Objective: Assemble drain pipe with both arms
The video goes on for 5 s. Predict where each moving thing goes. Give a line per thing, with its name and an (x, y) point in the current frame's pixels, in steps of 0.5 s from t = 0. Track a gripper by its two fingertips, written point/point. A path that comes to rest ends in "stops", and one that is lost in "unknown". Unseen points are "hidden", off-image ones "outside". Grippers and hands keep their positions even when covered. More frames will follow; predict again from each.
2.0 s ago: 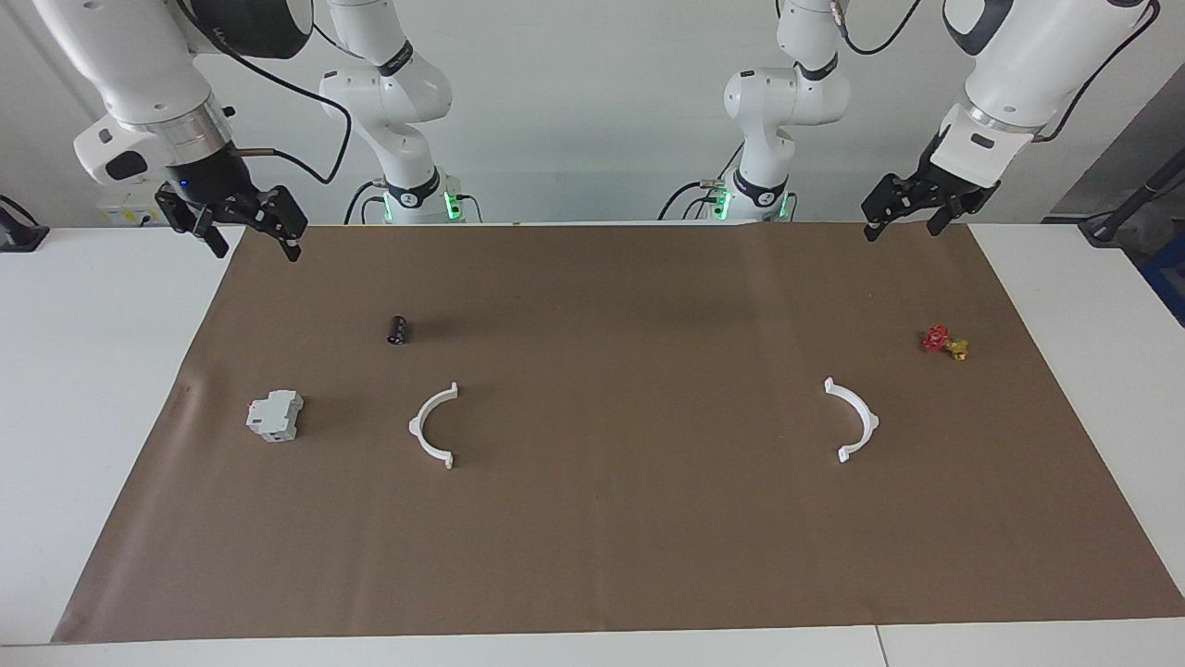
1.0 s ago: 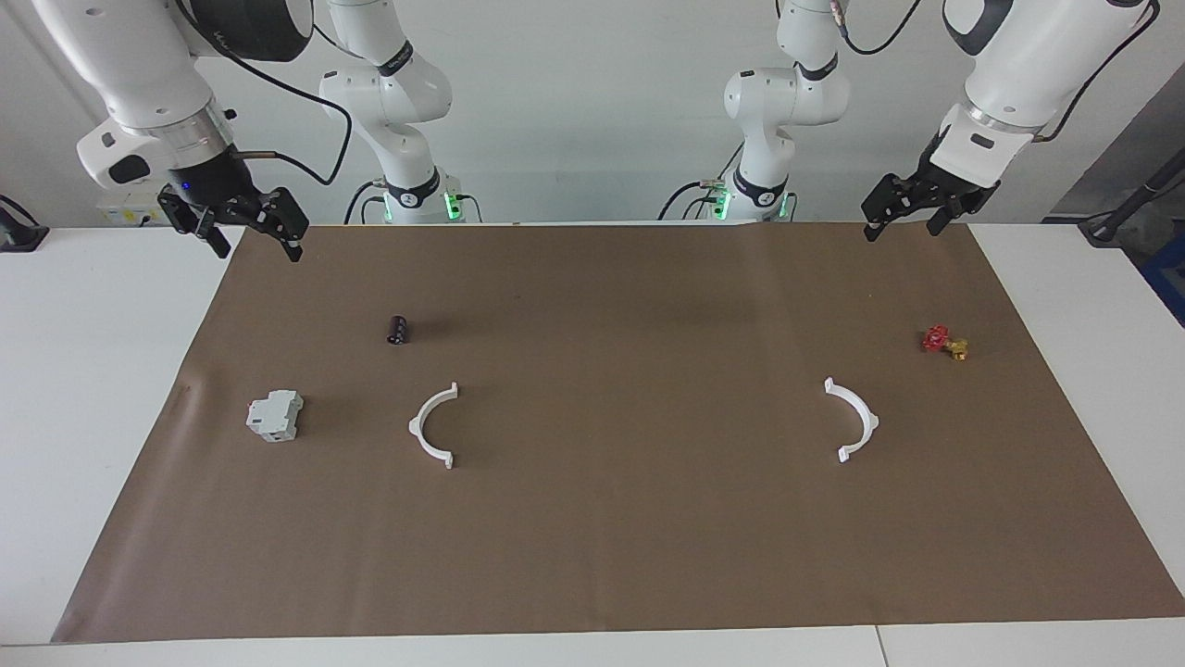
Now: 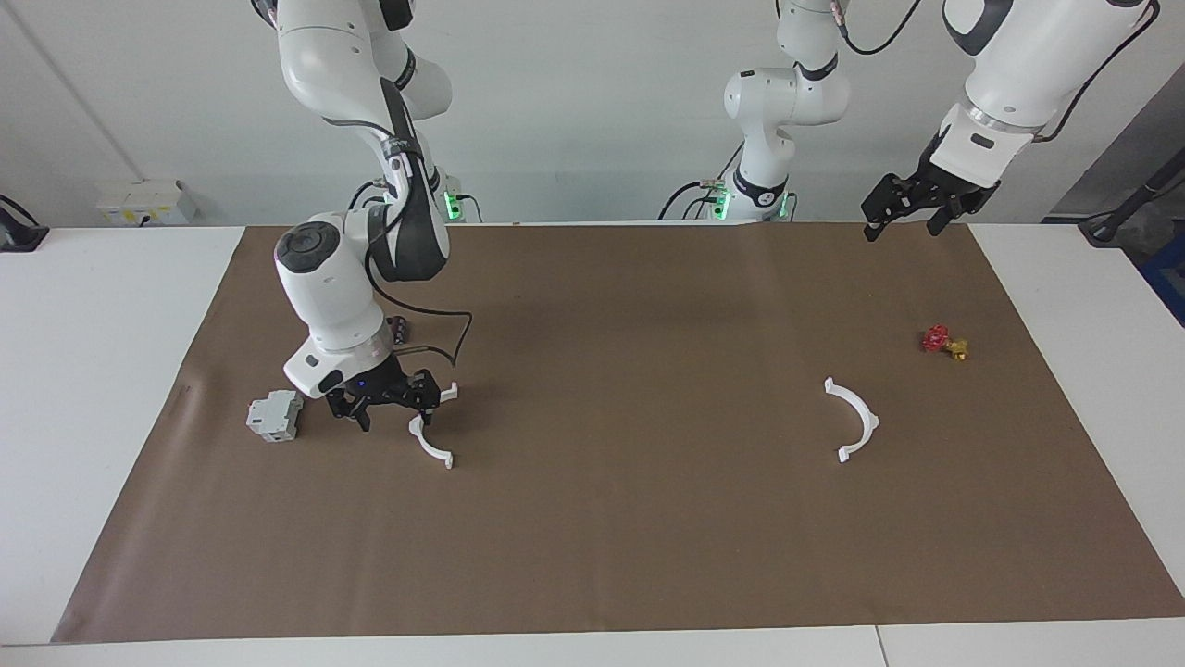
white half-ring pipe clamp: (433, 424) (433, 424) (433, 424) (435, 424) (473, 414) (588, 388) (628, 383) (633, 379) (617, 386) stops
robot's right gripper: (369, 427)/(425, 422) (377, 431)/(430, 424) (384, 433)/(428, 427) (414, 434)/(425, 432) (459, 417)/(471, 416) (565, 391)/(578, 391) (604, 388)/(616, 387) (608, 388)/(619, 386) (590, 393)/(601, 392) (588, 398)/(598, 396) (578, 396)/(611, 392)

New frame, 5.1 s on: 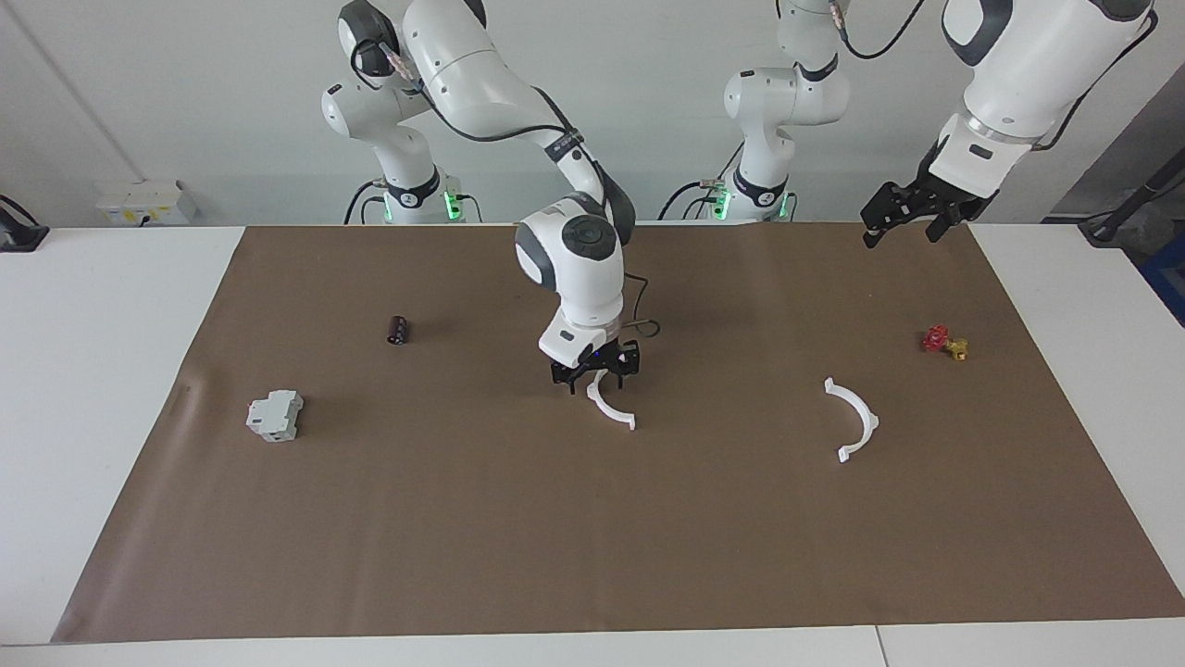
robot's left gripper: (876, 240)/(934, 234) (875, 241)/(933, 234) (911, 261)/(966, 254) (919, 333)/(971, 322) (895, 360)/(942, 350) (841, 361)/(883, 350) (842, 370)/(883, 358) (839, 394)/(882, 382) (844, 413)/(892, 401) (851, 421)/(900, 411) (853, 423)/(900, 413)
robot's right gripper: (575, 391)/(616, 386) (530, 367)/(586, 364) (419, 361)/(479, 368) (282, 321)/(342, 333) (218, 258)/(280, 269) (189, 249)/(250, 258) (209, 245)/(272, 252) (209, 243)/(277, 251) (229, 244)/(295, 250) stops

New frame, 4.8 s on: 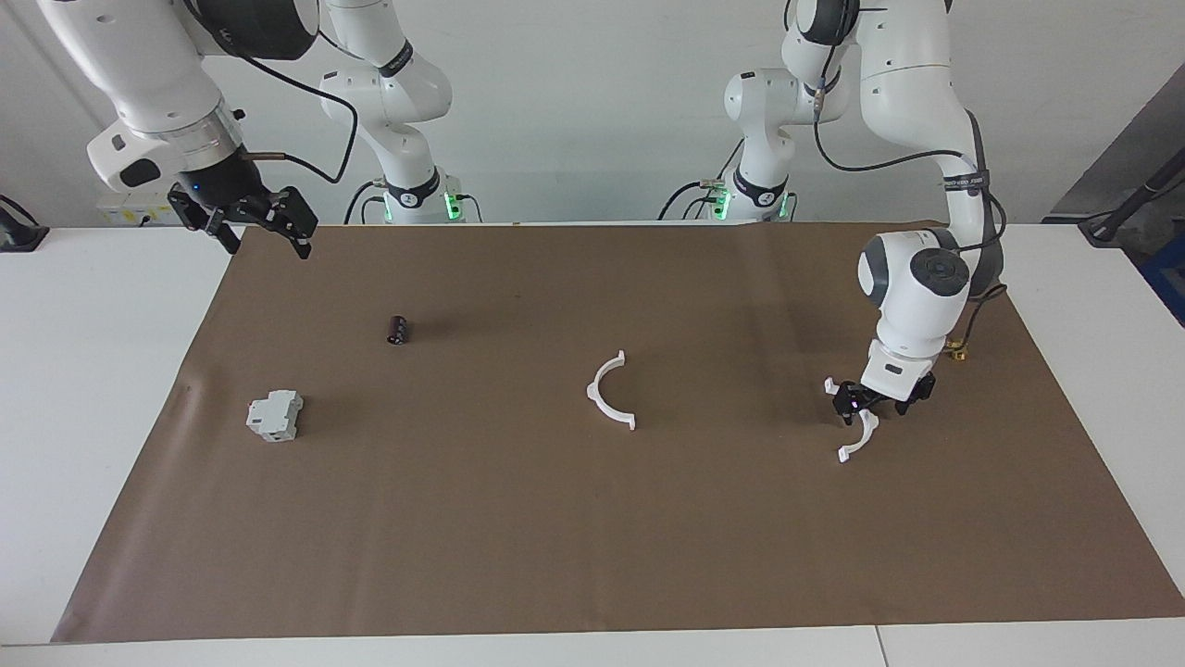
white half-ring pipe clamp: (852, 419) (852, 419) (853, 421) (844, 424) (834, 404) (776, 401) (741, 394) (714, 381) (697, 378) (681, 398) (672, 394)
robot's left gripper: (854, 422)/(902, 411) (853, 425)/(894, 416) (870, 424)/(883, 421) (860, 422)/(872, 419) (857, 400)/(870, 397) (794, 407)/(805, 402) (743, 382)/(754, 377) (725, 375)/(738, 373) (700, 386)/(713, 385) (692, 399)/(704, 398) (680, 394)/(692, 393)

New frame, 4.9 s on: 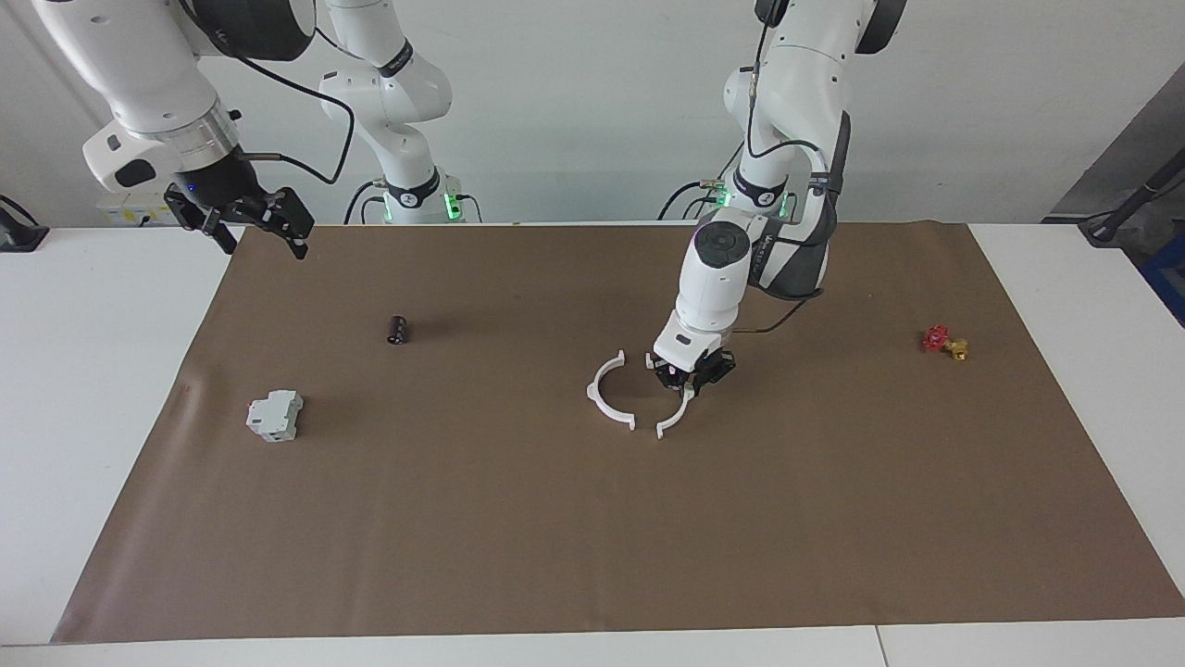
white half-ring pipe clamp: (674, 395) (664, 393) (659, 393) (654, 391) stops
robot's left gripper: (683, 395)/(695, 394) (675, 393)/(687, 391) (670, 393)/(682, 392) (660, 388)/(672, 387) (659, 388)/(671, 386) (659, 388)/(672, 386) (651, 388)/(682, 384) (650, 388)/(685, 384) (656, 382)/(696, 377) (698, 368)/(750, 357) (829, 356)/(887, 346)

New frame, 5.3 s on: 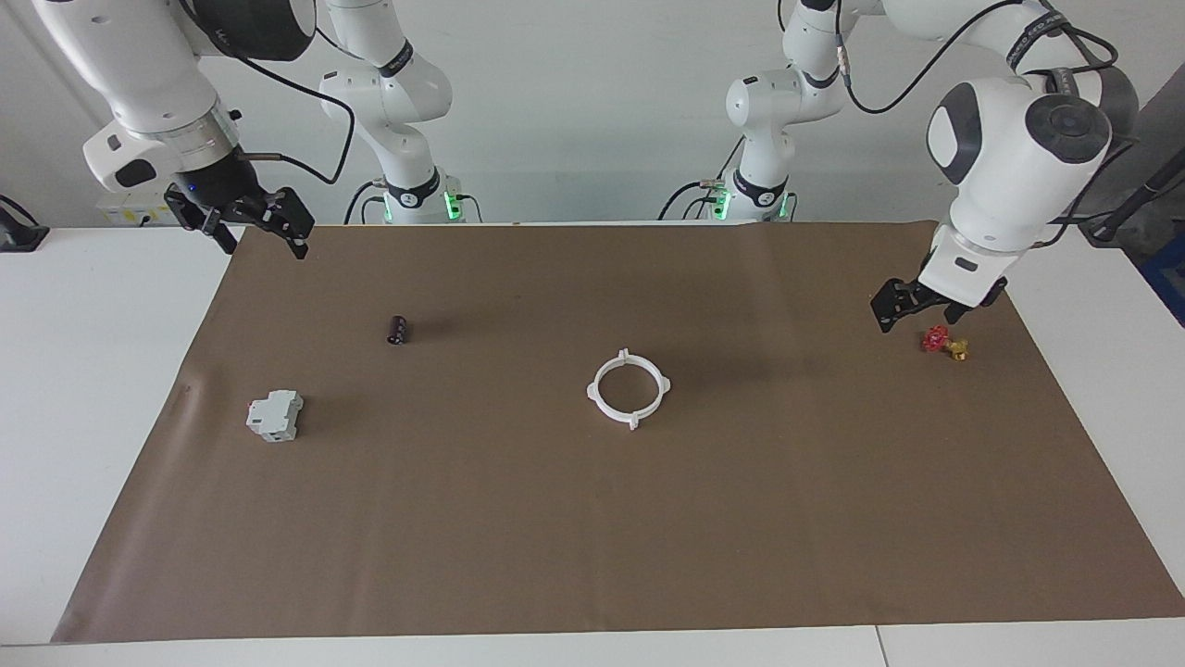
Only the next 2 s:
robot's left gripper: (891, 325)/(953, 316) (949, 286)/(1009, 281) (922, 253)/(983, 249) (917, 246)/(978, 243) (903, 247)/(965, 246)

